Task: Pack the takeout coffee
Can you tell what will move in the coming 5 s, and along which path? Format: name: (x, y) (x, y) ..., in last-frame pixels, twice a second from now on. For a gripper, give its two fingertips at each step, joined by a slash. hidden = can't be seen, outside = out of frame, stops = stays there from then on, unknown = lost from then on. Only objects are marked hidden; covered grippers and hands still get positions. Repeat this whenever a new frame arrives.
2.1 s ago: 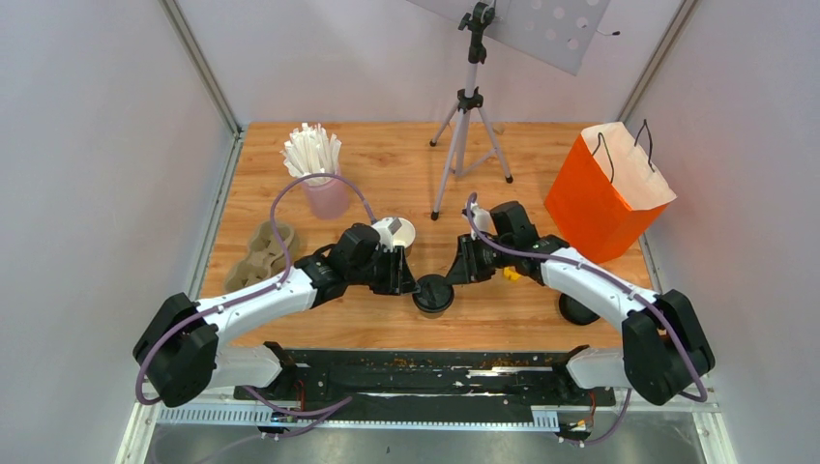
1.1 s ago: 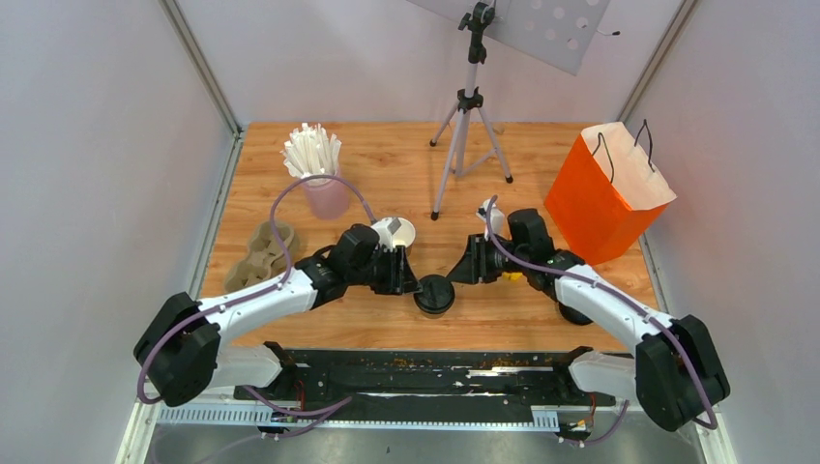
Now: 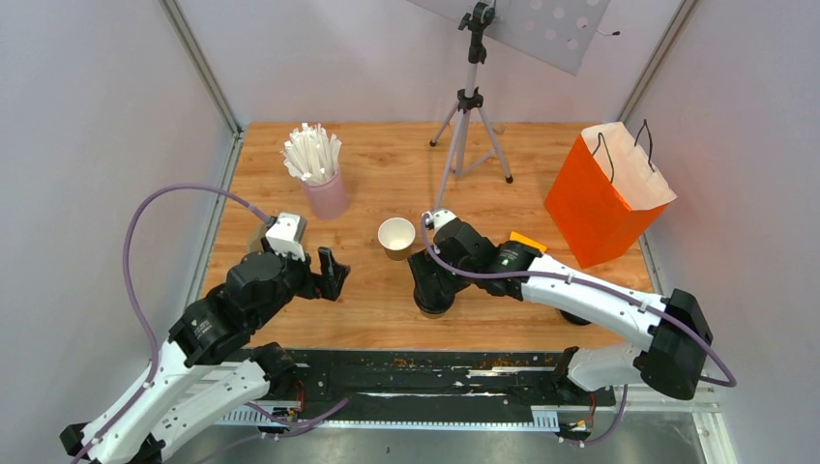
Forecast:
paper cup with black lid: (433, 296) (434, 296) (435, 295) (454, 286) (461, 280) stops
brown paper cup with white rim: (397, 238) (397, 238) (397, 238) (397, 238) (397, 238) (397, 238) (397, 238) (397, 238) (399, 247) (394, 277) (392, 293)
robot's left gripper: (313, 258)/(349, 266) (309, 264)/(344, 274) (309, 263)/(344, 274) (308, 263)/(344, 274) (308, 263)/(343, 274) (308, 263)/(343, 271) (359, 248)/(386, 249) (373, 237)/(388, 235) (383, 240)/(383, 240) (379, 266)/(379, 266) (373, 285)/(373, 285)
robot's right gripper: (418, 292)/(452, 275) (416, 299)/(450, 279) (417, 297)/(448, 277) (434, 275)/(466, 259) (451, 253)/(484, 240) (460, 247)/(498, 241) (482, 268)/(524, 266) (483, 276)/(521, 272) (484, 278)/(522, 275) (503, 275)/(544, 291) (546, 267)/(585, 290)

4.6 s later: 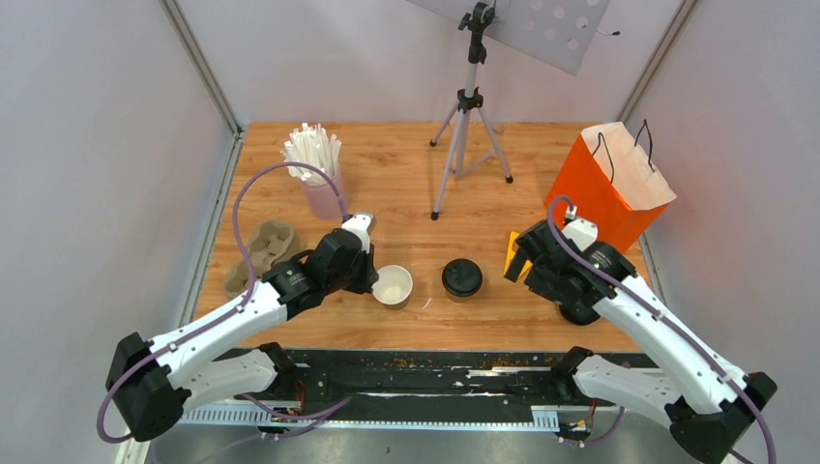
robot's left gripper: (376, 275)/(376, 275) (377, 283)/(377, 283) (368, 277)/(383, 283) (358, 273)/(387, 290) (342, 265)/(373, 284) stops
robot's right gripper: (516, 275)/(557, 295) (554, 268)/(591, 292) (568, 274)/(579, 283) (572, 278)/(580, 286) (577, 280)/(579, 281) (573, 277)/(579, 283) (572, 281)/(576, 285) (572, 281)/(576, 285) (573, 282)/(575, 285) (573, 283)/(574, 284) (582, 275)/(583, 276)

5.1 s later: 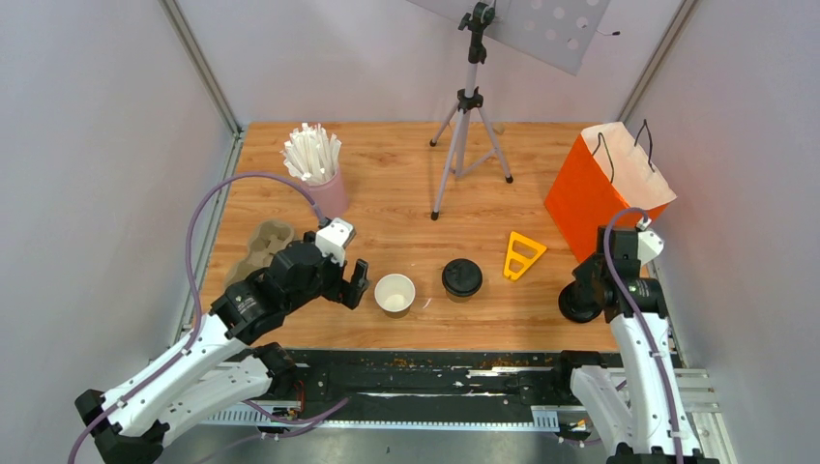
black plastic lid: (579, 300) (556, 272) (488, 276) (420, 280) (400, 276) (400, 281) (400, 287) (394, 282) (381, 263) (384, 266) (383, 283)
robot's left gripper: (336, 262)/(368, 281) (346, 263)/(373, 287) (361, 257)/(383, 289) (382, 250)/(399, 288) (391, 255)/(404, 296) (390, 255)/(404, 296) (395, 266)/(403, 307) (389, 267)/(400, 301) (362, 255)/(384, 279) (361, 266)/(387, 283) (366, 278)/(392, 293)
robot's right gripper: (584, 272)/(585, 273) (546, 260)/(547, 261) (483, 261)/(484, 262) (413, 269)/(414, 269) (396, 269)/(397, 269) (393, 268)/(394, 268) (394, 275)/(395, 275) (398, 273)/(406, 277) (433, 256)/(465, 267) (468, 255)/(501, 266) (483, 250)/(518, 260)

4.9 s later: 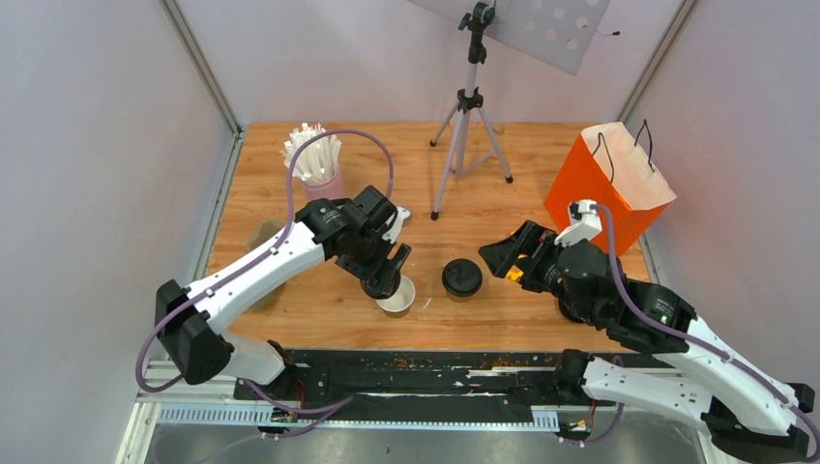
black plastic lid: (381, 281) (388, 288) (393, 293) stops
robot's left gripper: (362, 275)/(389, 291) (375, 282)/(401, 298) (375, 284)/(401, 303) (379, 281)/(406, 300) (378, 263)/(408, 280) (355, 266)/(384, 269) (361, 279)/(389, 278) (366, 282)/(391, 281) (367, 285)/(388, 284) (370, 288)/(388, 287) (371, 290)/(386, 291)
robot's right gripper: (481, 250)/(515, 260) (493, 250)/(527, 260) (498, 251)/(532, 261) (498, 251)/(532, 261) (484, 260)/(517, 264) (434, 282)/(462, 275) (434, 280)/(463, 273) (437, 283)/(467, 276) (437, 283)/(467, 277) (433, 285)/(464, 279) (429, 286)/(460, 280)

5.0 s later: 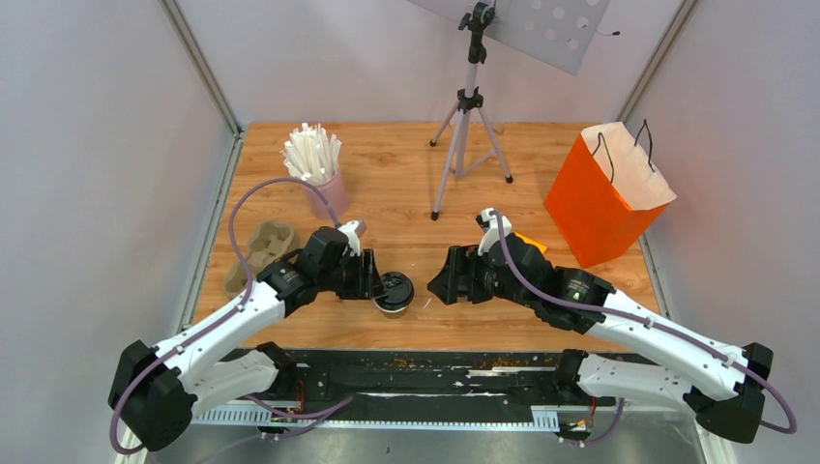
robot's right gripper: (429, 286)/(460, 280) (427, 285)/(457, 280) (415, 289)/(446, 284) (411, 291)/(428, 287) (393, 290)/(401, 288) (390, 290)/(397, 289) (395, 288)/(401, 287) (409, 289)/(415, 288) stops

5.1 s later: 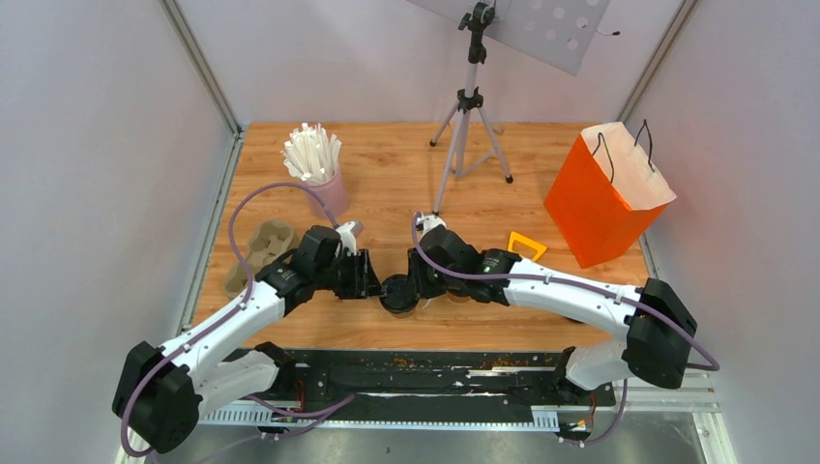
brown paper cup with white rim: (398, 296) (401, 297) (402, 296) (402, 296) (400, 296) (400, 296) (400, 296) (400, 296) (401, 294) (408, 276) (434, 233)
black plastic lid: (398, 294) (401, 295) (402, 294) (402, 294) (400, 292) (400, 292) (400, 292) (400, 292) (401, 290) (408, 273) (434, 229)
robot's left gripper: (374, 292)/(385, 291) (374, 289)/(387, 289) (379, 287)/(388, 287) (381, 289)/(389, 289) (376, 286)/(390, 285) (340, 232)/(371, 233) (297, 247)/(329, 248) (290, 250)/(323, 251) (292, 251)/(325, 253) (293, 253)/(326, 254) (300, 260)/(334, 262)
robot's right gripper: (405, 289)/(411, 287) (411, 273)/(419, 270) (413, 281)/(419, 278) (413, 284)/(417, 282) (410, 281)/(417, 279) (396, 284)/(429, 269) (382, 291)/(417, 273) (382, 297)/(414, 278) (383, 298)/(412, 281) (392, 279)/(421, 264) (419, 226)/(449, 217)

